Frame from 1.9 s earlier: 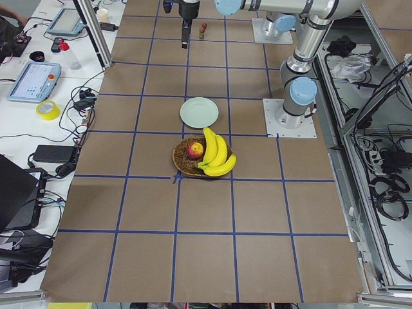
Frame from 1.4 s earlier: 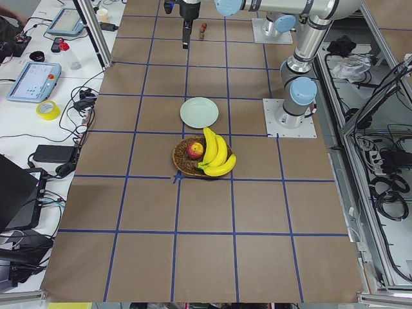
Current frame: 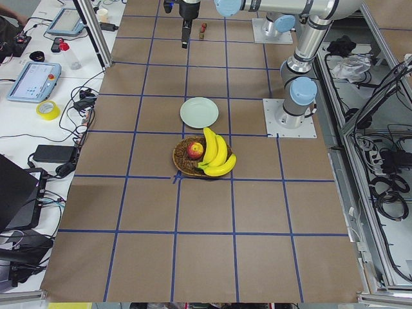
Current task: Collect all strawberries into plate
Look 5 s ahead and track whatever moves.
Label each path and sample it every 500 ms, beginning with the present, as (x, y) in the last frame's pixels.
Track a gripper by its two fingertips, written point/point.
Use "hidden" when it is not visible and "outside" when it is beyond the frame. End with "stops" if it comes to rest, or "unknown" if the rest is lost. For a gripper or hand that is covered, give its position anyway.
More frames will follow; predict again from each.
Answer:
red strawberry: (204, 26) (204, 26) (204, 26) (204, 26) (204, 26) (204, 26) (204, 25) (202, 21) (200, 28) (199, 50) (198, 65)
robot's right gripper: outside outside (200, 14)/(200, 6) (201, 26)/(200, 18) (205, 26)/(203, 18) (206, 27)/(204, 20) (207, 29)/(206, 24) (205, 24)/(204, 22) (202, 27)/(203, 25) (201, 49)/(202, 47) (200, 70)/(202, 67)

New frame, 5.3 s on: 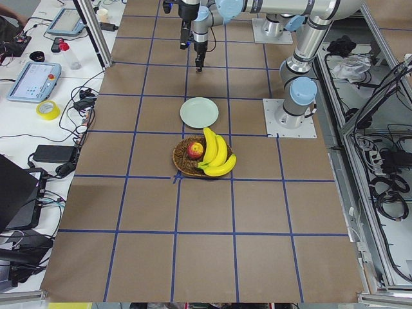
red strawberry: (198, 70) (198, 70) (198, 70) (198, 70) (198, 70) (198, 70) (199, 69) (200, 67) (201, 66) (197, 79) (192, 94)
robot's left gripper: (183, 50)/(185, 37) (182, 48)/(185, 36) (181, 49)/(182, 35) (183, 55)/(184, 43) (190, 69)/(190, 58) (195, 74)/(195, 63) (196, 74)/(196, 64) (198, 71)/(198, 68) (199, 69)/(199, 66) (195, 73)/(195, 70) (189, 94)/(189, 91)
robot's right gripper: (201, 72)/(203, 67) (195, 59)/(199, 52) (196, 42)/(197, 34) (201, 40)/(201, 32) (204, 40)/(203, 33) (204, 40)/(204, 36) (202, 39)/(202, 36) (200, 43)/(201, 40) (202, 50)/(204, 46) (203, 55)/(205, 52) (202, 69)/(204, 66)

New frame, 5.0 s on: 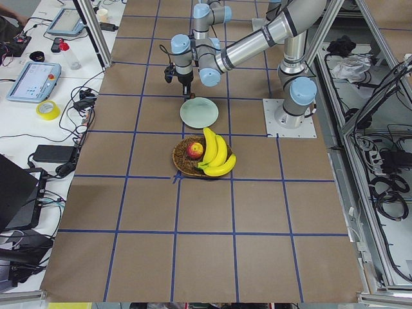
red strawberry: (192, 96) (193, 106) (194, 111) stops
red strawberry: hidden hidden hidden hidden (204, 82) (204, 82) (204, 82) (203, 81) (202, 80) (200, 83) (197, 94)
robot's left gripper: (189, 97)/(189, 93) (190, 113)/(191, 109) (189, 112)/(190, 102) (190, 88)/(191, 76) (200, 82)/(200, 71) (202, 86)/(202, 76) (204, 88)/(204, 78) (204, 87)/(204, 79) (204, 85)/(204, 80) (197, 87)/(197, 82) (194, 101)/(194, 96)
robot's right gripper: (202, 71)/(204, 68) (205, 83)/(207, 80) (199, 73)/(204, 66) (197, 45)/(200, 38) (202, 32)/(202, 24) (204, 33)/(204, 27) (205, 33)/(205, 31) (203, 31)/(203, 28) (202, 25)/(202, 22) (202, 22)/(202, 19) (202, 28)/(203, 25)

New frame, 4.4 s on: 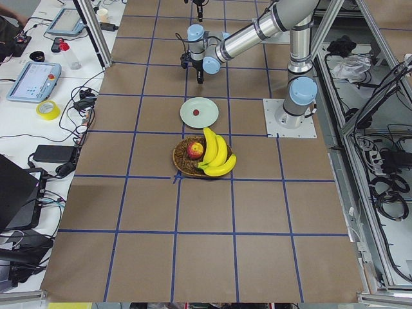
red strawberry: (201, 80) (198, 91) (195, 101) (192, 106) stops
red strawberry: (200, 19) (200, 28) (201, 36) hidden hidden (203, 69) (202, 73) stops
robot's left gripper: (200, 85)/(200, 80) (194, 97)/(194, 92) (194, 107)/(195, 102) (194, 109)/(193, 98) (192, 102)/(192, 89) (192, 94)/(192, 81) (193, 93)/(193, 80) (192, 85)/(193, 72) (193, 75)/(194, 62) (196, 73)/(195, 61) (198, 77)/(197, 67)
robot's right gripper: (202, 22)/(202, 19) (202, 26)/(202, 23) (203, 37)/(204, 34) (203, 47)/(204, 44) (205, 55)/(206, 52) (205, 73)/(207, 70) (205, 78)/(207, 74) (200, 55)/(203, 48) (198, 17)/(201, 9) outside outside

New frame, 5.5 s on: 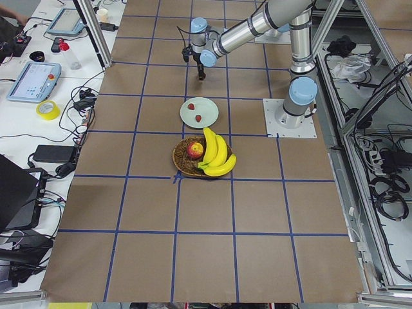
red strawberry: (202, 75) (201, 73) (201, 73) (201, 87) (202, 100) (204, 108) (207, 106) stops
robot's left gripper: (201, 80)/(200, 71) (202, 79)/(201, 73) (199, 76)/(199, 72) (190, 79)/(190, 75) (194, 105)/(195, 101) (201, 114)/(200, 107) (193, 101)/(192, 91) (188, 60)/(188, 51) (189, 37)/(189, 28) (186, 42)/(186, 32) (187, 44)/(186, 30)

